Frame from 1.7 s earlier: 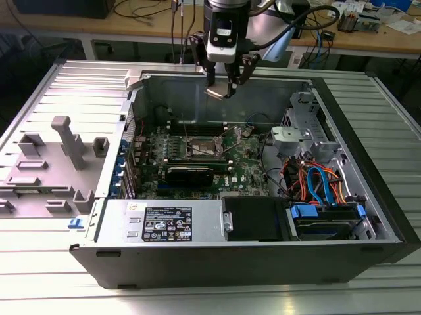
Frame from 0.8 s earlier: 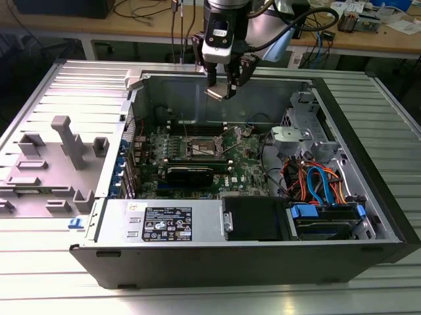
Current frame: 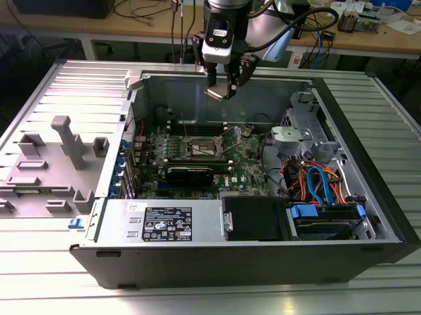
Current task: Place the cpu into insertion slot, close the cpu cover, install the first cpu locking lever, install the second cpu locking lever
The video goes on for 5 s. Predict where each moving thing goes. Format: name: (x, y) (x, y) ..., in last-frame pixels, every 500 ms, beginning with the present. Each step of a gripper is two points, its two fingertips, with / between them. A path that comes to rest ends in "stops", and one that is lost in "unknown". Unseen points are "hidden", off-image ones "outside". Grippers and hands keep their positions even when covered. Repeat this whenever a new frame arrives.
gripper: (229, 96)/(213, 86) (229, 96)/(213, 87) (229, 97)/(214, 87) (229, 100)/(214, 90) (229, 102)/(214, 91) (228, 103)/(215, 92) stops

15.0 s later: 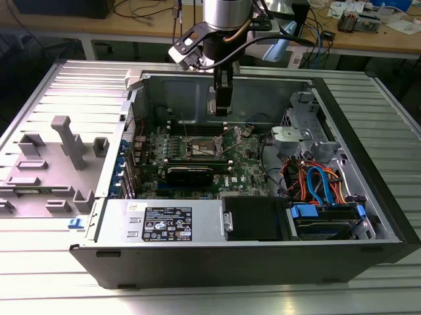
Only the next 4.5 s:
silver CPU chip: (220, 106) (217, 109) (214, 111) (210, 114) (209, 117) (207, 121) (206, 125) (205, 129) stops
gripper: (221, 115)/(220, 101) (221, 115)/(220, 101) (217, 116)/(217, 103) (212, 121)/(211, 108) (210, 125)/(209, 112) (207, 129)/(207, 116) (207, 133)/(206, 119) (206, 136)/(205, 123) stops

